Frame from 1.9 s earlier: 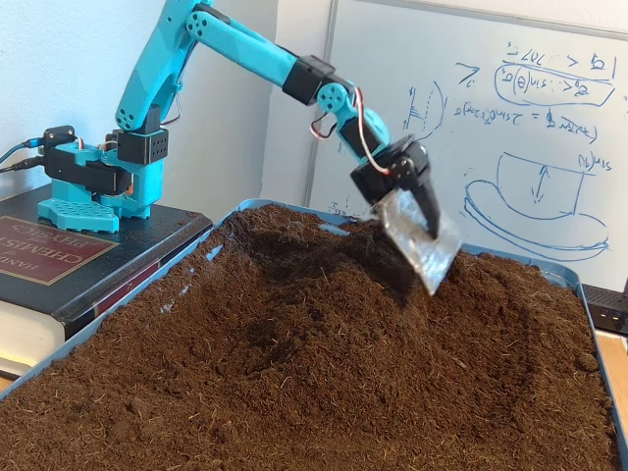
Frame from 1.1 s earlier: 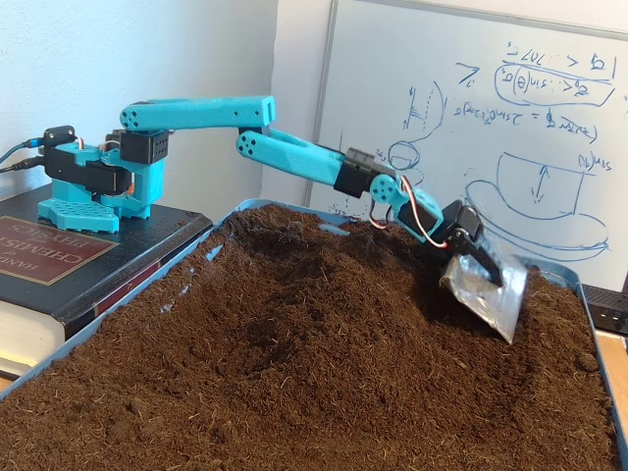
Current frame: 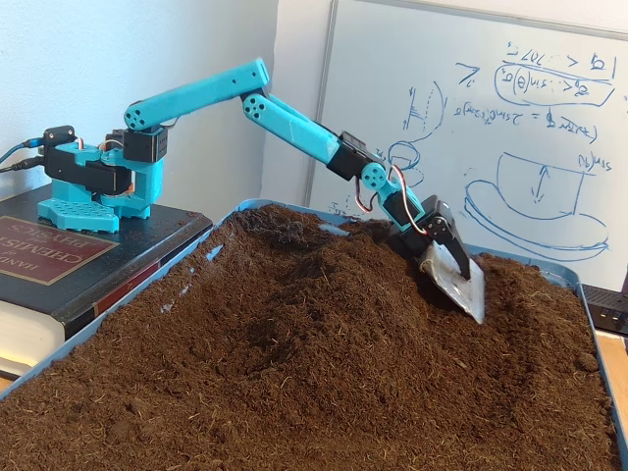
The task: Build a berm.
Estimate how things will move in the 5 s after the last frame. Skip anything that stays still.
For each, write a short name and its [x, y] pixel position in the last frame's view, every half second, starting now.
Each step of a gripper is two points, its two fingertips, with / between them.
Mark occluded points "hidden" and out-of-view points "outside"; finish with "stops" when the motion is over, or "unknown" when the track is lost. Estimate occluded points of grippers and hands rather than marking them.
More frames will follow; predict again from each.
silver scoop blade: [454, 279] [434, 271] [412, 263] [396, 255] [451, 226] [493, 258] [465, 359] [436, 379] [412, 357] [388, 337] [377, 329]
brown soil mound: [345, 318] [345, 316] [344, 314] [343, 311] [342, 311] [342, 311] [342, 311] [342, 310] stops
black robot gripper: [468, 280]/[460, 284] [447, 272]/[440, 276] [425, 265]/[418, 268] [409, 259]/[402, 262] [469, 224]/[460, 230] [514, 255]/[504, 261] [484, 365]/[474, 369] [453, 388]/[444, 391] [428, 365]/[419, 367] [403, 345]/[394, 347] [391, 335]/[382, 337]

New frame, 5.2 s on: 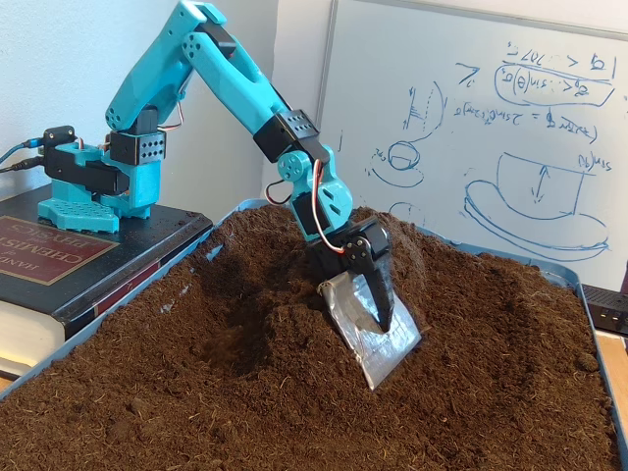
silver scoop blade: [372, 326] [381, 287] [353, 228] [286, 153] [255, 185] [224, 216] [213, 229] [210, 226] [231, 243] [260, 240] [289, 236]
black robot gripper: [386, 332]/[377, 334] [397, 292]/[389, 295] [371, 235]/[362, 238] [305, 160]/[296, 164] [270, 192]/[261, 194] [235, 224]/[226, 224] [221, 237]/[213, 236] [219, 235]/[210, 235] [241, 251]/[233, 251] [273, 253]/[264, 253] [305, 254]/[295, 254]

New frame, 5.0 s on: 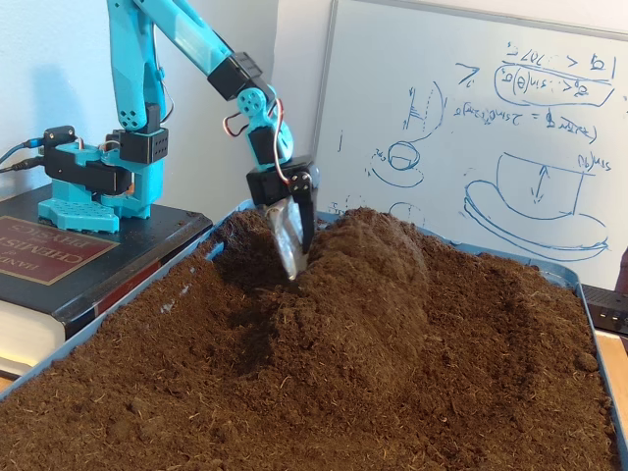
silver scoop blade: [289, 236] [292, 230] [256, 243] [258, 233] [267, 214] [260, 211] [213, 218] [229, 224] [265, 219] [277, 218] [252, 214]
black robot gripper: [305, 254]/[295, 254] [308, 244]/[299, 245] [270, 249]/[260, 250] [270, 237]/[261, 239] [280, 217]/[271, 220] [272, 210]/[264, 214] [225, 223]/[216, 225] [238, 232]/[229, 231] [275, 225]/[266, 225] [287, 223]/[278, 223] [264, 219]/[255, 220]

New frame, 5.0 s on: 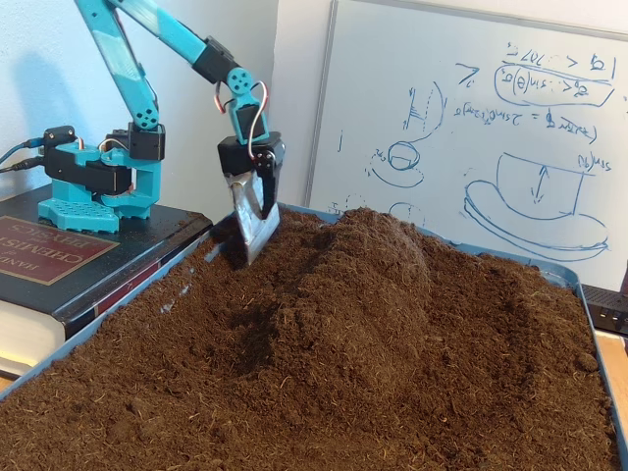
silver scoop blade: [252, 214] [235, 226] [265, 231] [303, 217] [323, 206] [333, 189] [334, 165] [260, 199] [195, 234] [174, 264] [194, 270]
black robot gripper: [264, 219]/[255, 220] [244, 232]/[235, 231] [276, 239]/[267, 237] [317, 225]/[308, 225] [339, 214]/[329, 216] [348, 196]/[338, 198] [347, 167]/[338, 170] [275, 209]/[266, 211] [210, 249]/[202, 250] [186, 276]/[178, 276] [204, 279]/[195, 278]

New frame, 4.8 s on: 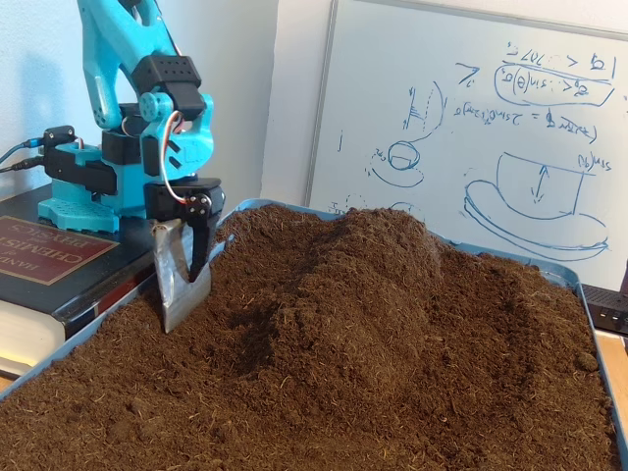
silver scoop blade: [182, 274] [213, 265] [227, 270] [247, 281] [264, 283] [272, 281] [308, 217] [327, 157] [263, 175] [234, 203] [217, 221]
black robot gripper: [191, 282]/[182, 281] [223, 275]/[214, 274] [237, 278]/[228, 277] [263, 287]/[250, 286] [283, 288]/[270, 287] [291, 286]/[279, 286] [325, 222]/[315, 224] [343, 162]/[334, 165] [279, 182]/[271, 185] [249, 209]/[240, 212] [231, 226]/[222, 229]

